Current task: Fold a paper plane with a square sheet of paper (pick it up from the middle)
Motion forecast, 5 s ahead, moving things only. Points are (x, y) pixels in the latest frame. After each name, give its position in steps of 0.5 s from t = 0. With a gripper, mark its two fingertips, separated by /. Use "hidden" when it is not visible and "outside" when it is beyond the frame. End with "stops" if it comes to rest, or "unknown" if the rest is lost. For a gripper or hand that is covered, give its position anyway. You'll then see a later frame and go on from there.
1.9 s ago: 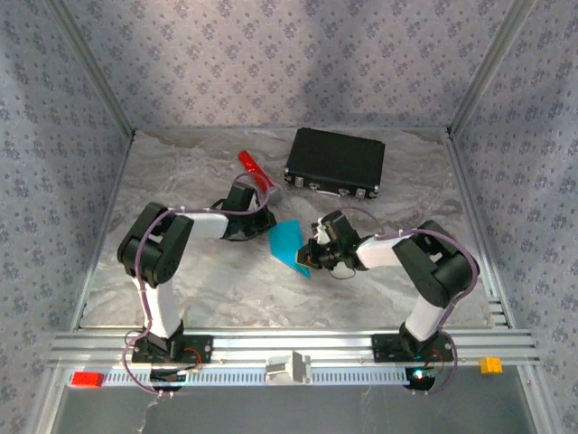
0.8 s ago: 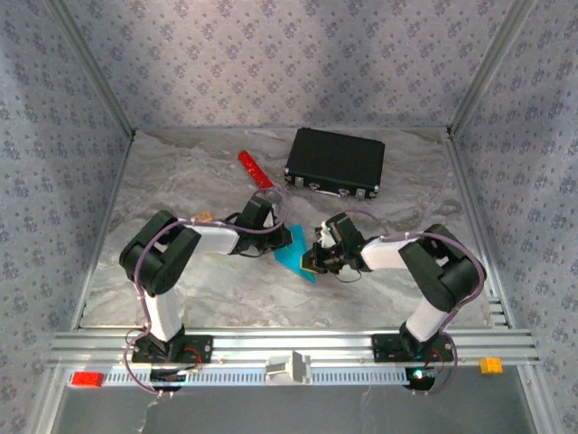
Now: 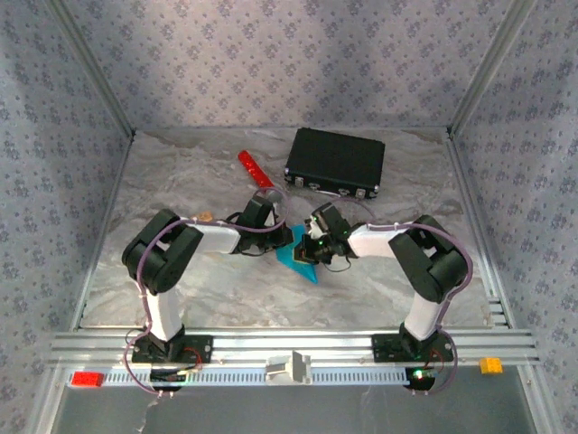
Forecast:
robot's left gripper: (291, 240)/(292, 240) (292, 240)/(293, 240) (292, 241)/(293, 241) (291, 240)/(292, 239) (292, 240)/(292, 239) (292, 239)/(292, 239) (292, 239)/(292, 239) (295, 237)/(298, 235) (300, 247)/(301, 246) (293, 238)/(294, 237) (283, 227)/(284, 227)
robot's right gripper: (295, 259)/(295, 259) (304, 268)/(305, 268) (315, 279)/(316, 279) (310, 270)/(310, 270) (308, 281)/(309, 281) (308, 268)/(309, 268) (300, 264)/(300, 264) stops

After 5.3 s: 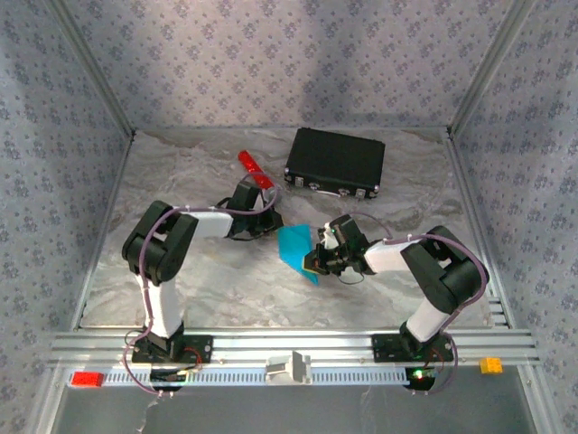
folded blue paper: (296, 251) (297, 252) (300, 253) (301, 253) (301, 253) (301, 253) (301, 253) (301, 253) (301, 253) (303, 251) (312, 238)
robot's left gripper: (281, 226)/(282, 225) (297, 228)/(299, 228) (303, 246)/(304, 245) (304, 246)/(304, 245) (304, 246)/(305, 245) (304, 246)/(305, 245) (304, 246)/(305, 245) (304, 246)/(305, 245) (304, 245)/(305, 245) (304, 245)/(305, 245) (293, 233)/(303, 229)
robot's right gripper: (304, 267)/(304, 267) (304, 267)/(304, 267) (306, 268)/(306, 268) (317, 284)/(318, 284) (325, 285)/(325, 286) (319, 282)/(324, 284) (317, 282)/(322, 285) (315, 281)/(320, 284) (313, 276)/(318, 280) (313, 273)/(316, 275) (321, 267)/(321, 267)

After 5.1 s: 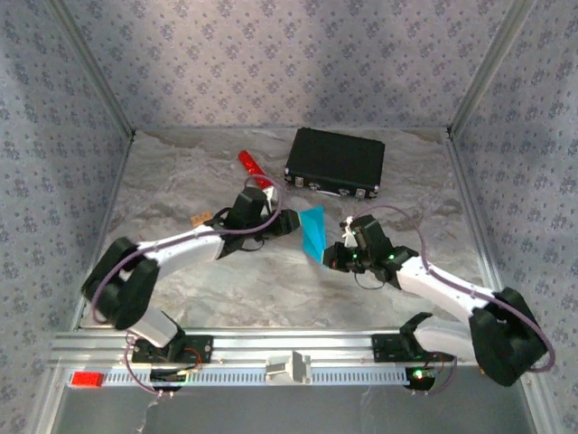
folded blue paper: (313, 235) (316, 237) (317, 240) (312, 248) (310, 252) (309, 255) (307, 258) stops
robot's left gripper: (288, 225)/(299, 222) (249, 222)/(264, 216) (230, 226)/(245, 218) (229, 227)/(244, 220) (246, 234)/(258, 229) (250, 236)/(261, 231) (277, 231)/(281, 229) (300, 234)/(303, 233) (300, 244)/(301, 244) stops
robot's right gripper: (323, 259)/(323, 259) (341, 248)/(342, 248) (326, 268)/(328, 267) (312, 269)/(324, 264) (314, 263)/(316, 263) (307, 265)/(309, 266) (299, 272)/(299, 272) (324, 253)/(325, 254) (327, 258)/(329, 260) (323, 257)/(328, 261) (317, 245)/(324, 248)

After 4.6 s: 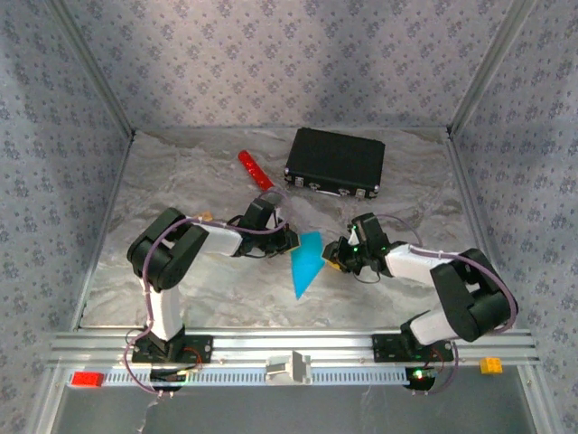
robot's right gripper: (323, 256)/(328, 261) (318, 245)/(324, 248) (318, 247)/(324, 250) (320, 247)/(326, 250) (320, 239)/(326, 242) (319, 241)/(325, 243) (317, 246)/(323, 248) (316, 251)/(322, 253) (315, 247)/(320, 249) stops

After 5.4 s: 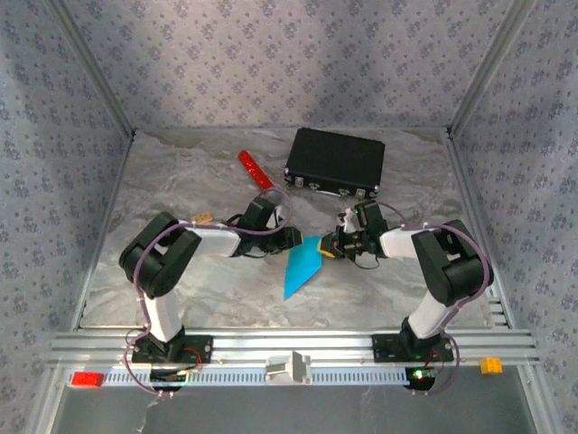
folded blue paper: (303, 262) (308, 252) stops
robot's left gripper: (296, 245)/(302, 242) (300, 260)/(314, 264) (299, 264)/(315, 274) (296, 264)/(306, 272) (298, 265)/(304, 270) (300, 267)/(302, 269) (299, 266)/(303, 270) (301, 267)/(301, 268) (299, 268)/(299, 268) (306, 270)/(306, 270) (306, 269)/(306, 269)
robot's right gripper: (318, 248)/(318, 249) (322, 240)/(322, 240) (322, 238)/(322, 238) (322, 237)/(322, 237) (322, 237)/(323, 237) (323, 237)/(323, 237) (323, 237)/(323, 237) (323, 236)/(323, 236) (328, 231)/(331, 237) (329, 232)/(335, 241) (322, 241)/(330, 249)

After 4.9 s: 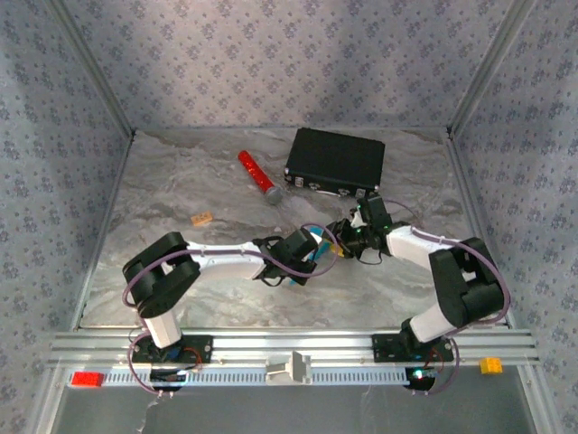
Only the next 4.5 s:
robot's right gripper: (322, 238)/(330, 247) (324, 244)/(328, 248) (325, 243)/(325, 243) (324, 240)/(324, 241) (324, 239)/(324, 239) (324, 239)/(324, 239) (325, 238)/(325, 239) (325, 238)/(325, 238) (334, 234)/(341, 242) (339, 234)/(346, 242)

